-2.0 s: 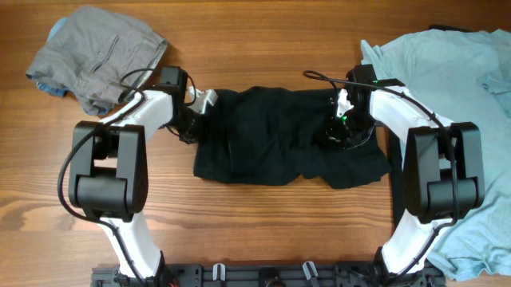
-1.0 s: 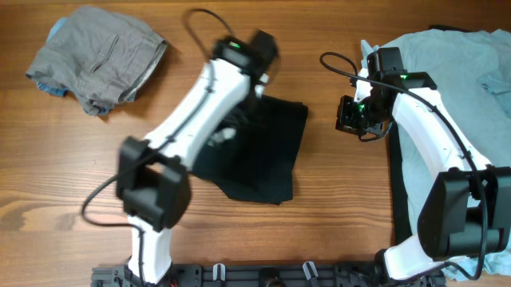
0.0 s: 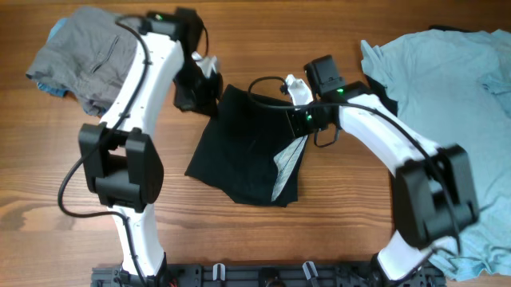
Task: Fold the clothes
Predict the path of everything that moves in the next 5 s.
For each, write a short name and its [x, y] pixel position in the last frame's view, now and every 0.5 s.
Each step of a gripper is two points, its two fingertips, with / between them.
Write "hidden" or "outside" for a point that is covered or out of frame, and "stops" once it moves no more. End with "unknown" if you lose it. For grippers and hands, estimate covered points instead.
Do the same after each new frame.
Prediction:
black shorts: [249, 147] [255, 134] [263, 115] [263, 115] [274, 113] [209, 92] [143, 71] [78, 49] [83, 46] [83, 49] [84, 10]
robot's left gripper: [218, 115]/[218, 115] [234, 165]/[234, 165] [221, 93]/[228, 92] [206, 137]/[236, 123] [256, 124]/[272, 112] [227, 109]/[229, 108] [85, 6]/[87, 5] [81, 84]/[94, 53] [77, 60]/[92, 38] [85, 85]/[104, 61] outside
robot's right gripper: [285, 123]/[285, 123] [304, 128]/[304, 128] [301, 111]/[302, 111] [306, 120]/[306, 120] [306, 120]/[306, 120] [310, 112]/[311, 113] [312, 106]/[313, 107] stops

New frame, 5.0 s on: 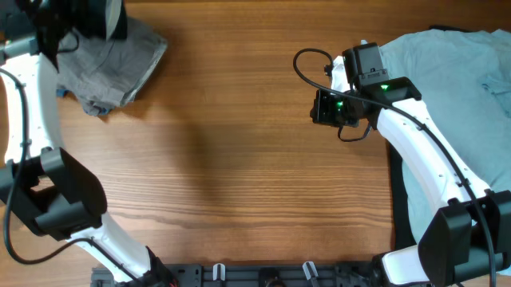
black shorts: [84, 10] [111, 19] [110, 41] [109, 45] [108, 48] stops
robot's left gripper: outside [117, 23]/[124, 13] [71, 74]/[90, 49] [92, 37]/[99, 33] [66, 51]/[87, 38] [39, 58]/[94, 48] [38, 59]/[94, 48] [38, 59]/[93, 49] [38, 59]/[94, 49] [38, 59]/[94, 49] [64, 46]/[125, 47]
robot's right gripper: [313, 110]/[314, 110] [314, 111]/[314, 111] [314, 111]/[315, 111] [315, 112]/[316, 112] [331, 96]/[331, 96] [347, 99]/[398, 90] [335, 111]/[382, 93] [340, 152]/[387, 128] [331, 161]/[372, 142] stops

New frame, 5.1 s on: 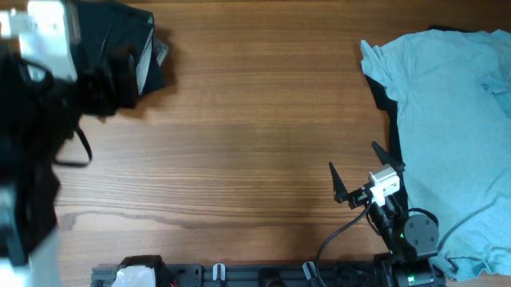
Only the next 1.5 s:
robot's left gripper: [69, 46]/[134, 51] [108, 128]/[157, 128] [136, 153]/[174, 152] [136, 153]/[174, 151]

